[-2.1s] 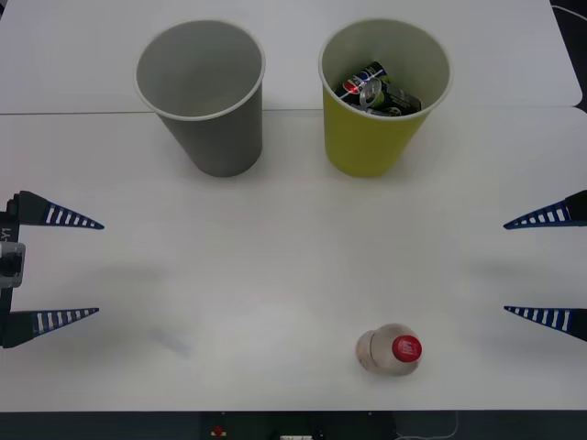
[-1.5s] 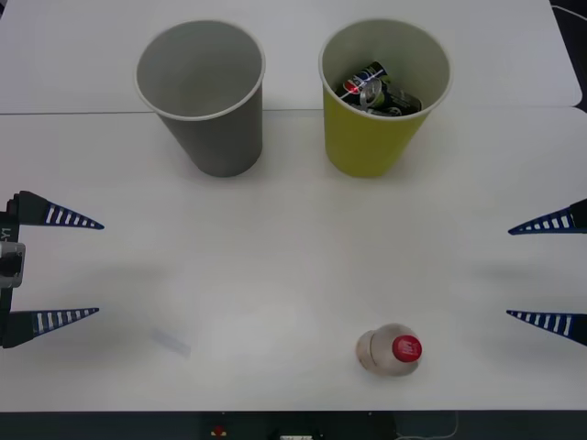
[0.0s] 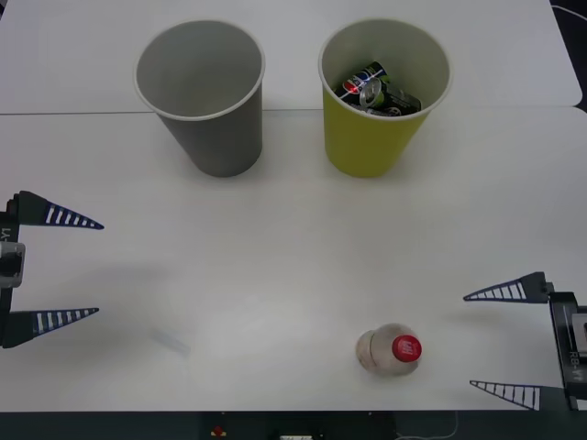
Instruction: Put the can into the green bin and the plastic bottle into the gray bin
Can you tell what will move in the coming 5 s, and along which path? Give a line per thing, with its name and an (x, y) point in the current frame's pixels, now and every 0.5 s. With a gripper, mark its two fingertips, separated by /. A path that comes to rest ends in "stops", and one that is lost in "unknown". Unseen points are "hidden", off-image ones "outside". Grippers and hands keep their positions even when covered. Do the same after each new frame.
clear plastic bottle with red cap: (388, 349) (388, 349) (388, 349) (390, 346) (392, 340) (397, 332) (406, 316) (399, 287) (380, 240) (348, 171) (305, 96)
robot's right gripper: (478, 380)/(470, 302) (438, 380)/(436, 306) (398, 380)/(401, 308) (383, 367)/(386, 320) (384, 347)/(385, 335) (389, 342)/(389, 330) (397, 326)/(398, 314) (394, 297)/(397, 285) (371, 254)/(376, 243) (342, 184)/(347, 173) (300, 95)/(306, 86)

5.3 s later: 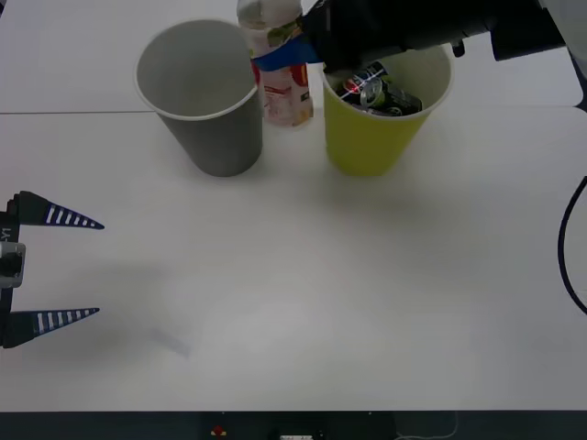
clear plastic bottle with red cap: (276, 46) (214, 21) (169, 28) (175, 51) (213, 80) (228, 92) stops
robot's right gripper: (267, 50)/(274, 42) outside (150, 11)/(158, 4) (137, 40)/(171, 9) (136, 39)/outside (173, 41)/outside (227, 83)/(265, 19) (307, 167)/(332, 88) (384, 252)/(394, 159) (431, 292)/(439, 200) (454, 318)/(462, 231)

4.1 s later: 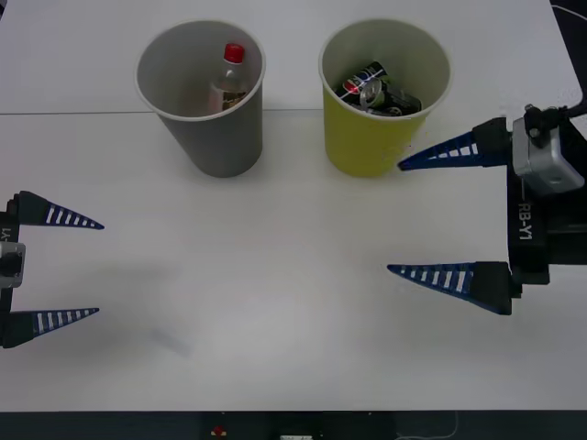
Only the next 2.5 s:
robot's right gripper: (392, 259)/(402, 166) (436, 296)/(443, 205) (457, 320)/(465, 233) (462, 329)/(473, 246) (469, 323)/(479, 242) (476, 314)/(488, 236)

